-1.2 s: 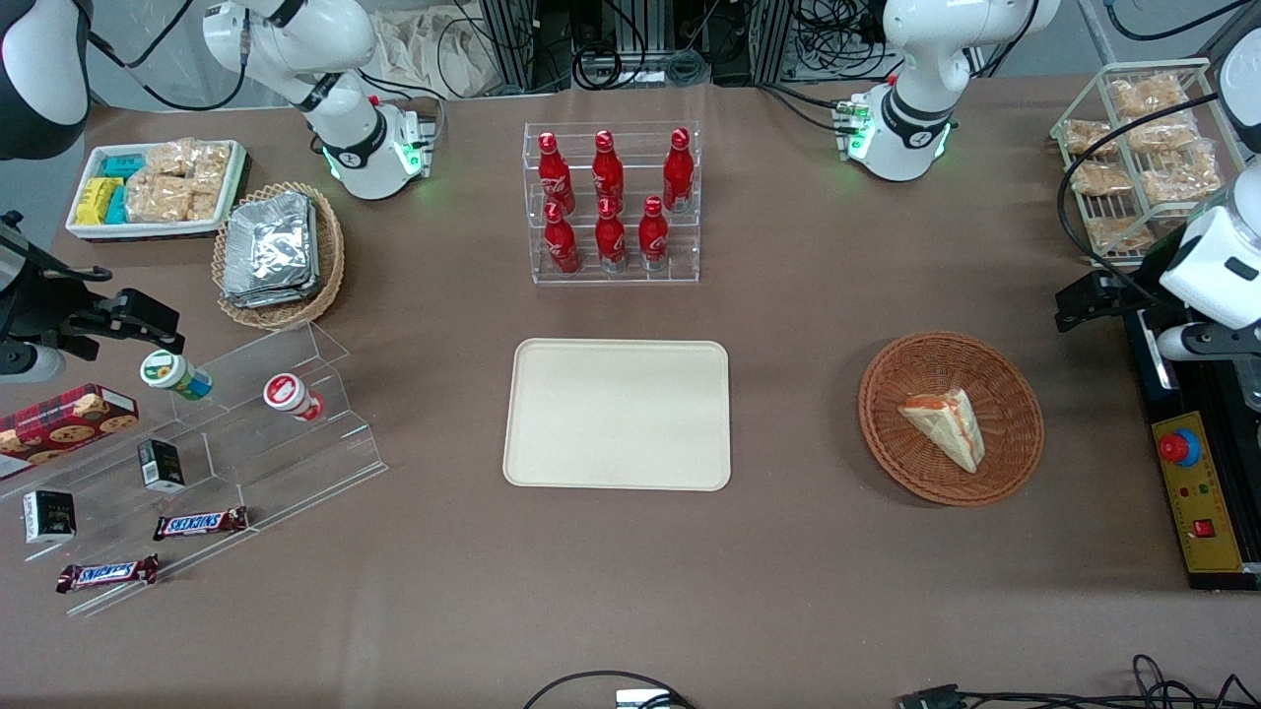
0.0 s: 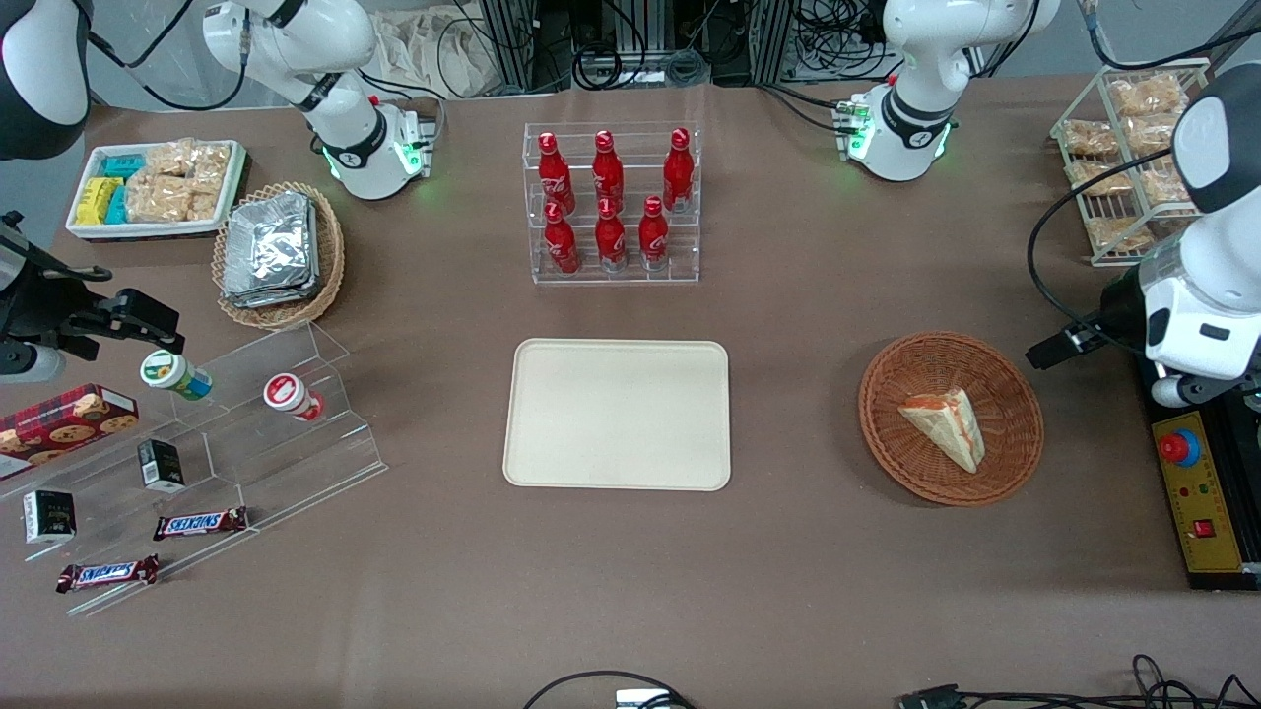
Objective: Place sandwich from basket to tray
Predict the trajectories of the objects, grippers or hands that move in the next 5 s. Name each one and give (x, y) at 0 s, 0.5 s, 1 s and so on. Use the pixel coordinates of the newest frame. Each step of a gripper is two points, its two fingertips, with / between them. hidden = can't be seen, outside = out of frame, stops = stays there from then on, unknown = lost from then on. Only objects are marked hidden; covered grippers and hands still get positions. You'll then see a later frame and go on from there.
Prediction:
triangular wrapped sandwich: (948, 425) (948, 425) (948, 425) (948, 425) (948, 425) (952, 426) (980, 422) (1000, 410) (895, 414) (765, 425) (704, 431)
gripper: (1034, 360)/(1094, 328) (997, 391)/(1038, 350) (945, 416)/(980, 377) (928, 422)/(961, 385) (930, 417)/(950, 394) (937, 413)/(946, 402) (973, 407)/(981, 399) (1011, 385)/(1021, 376) (889, 368)/(903, 365) (750, 392)/(762, 392) (699, 399)/(710, 398)

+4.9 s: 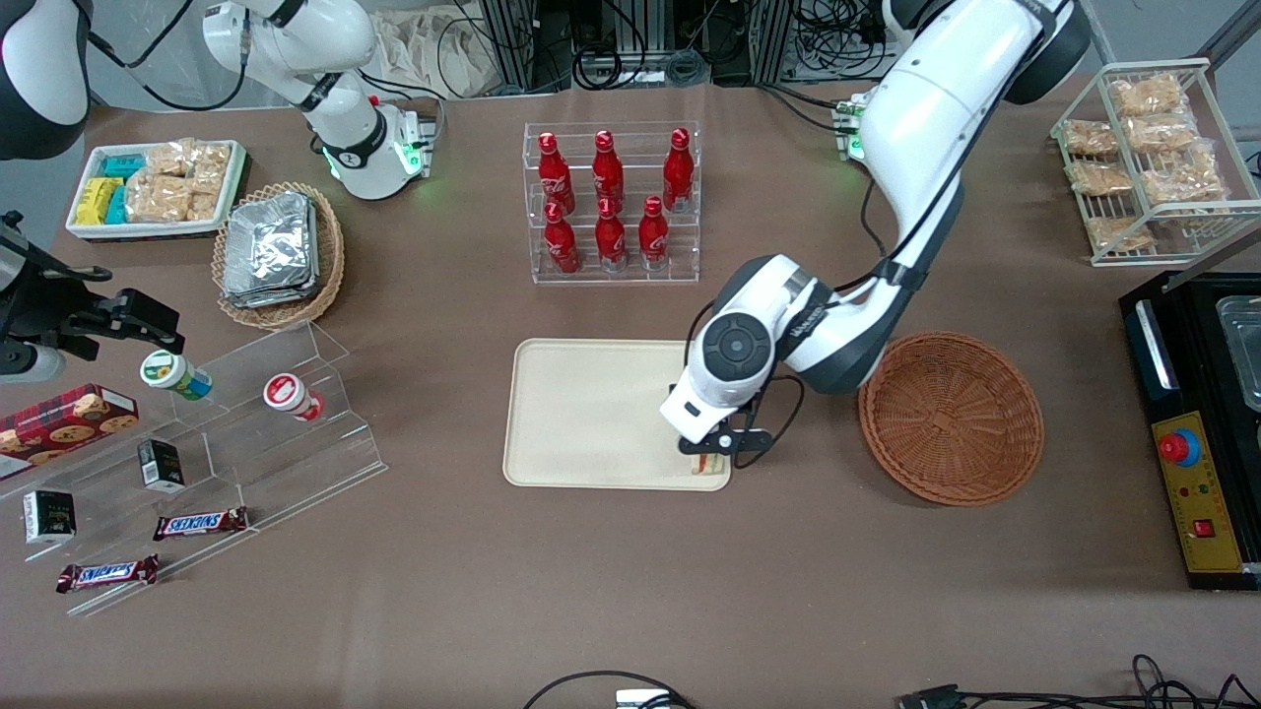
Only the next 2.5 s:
gripper: (707, 402)/(718, 401) (696, 398)/(707, 397) (676, 404)/(723, 401) (710, 406)/(769, 392) (821, 395)/(889, 375) (941, 345)/(1016, 334)

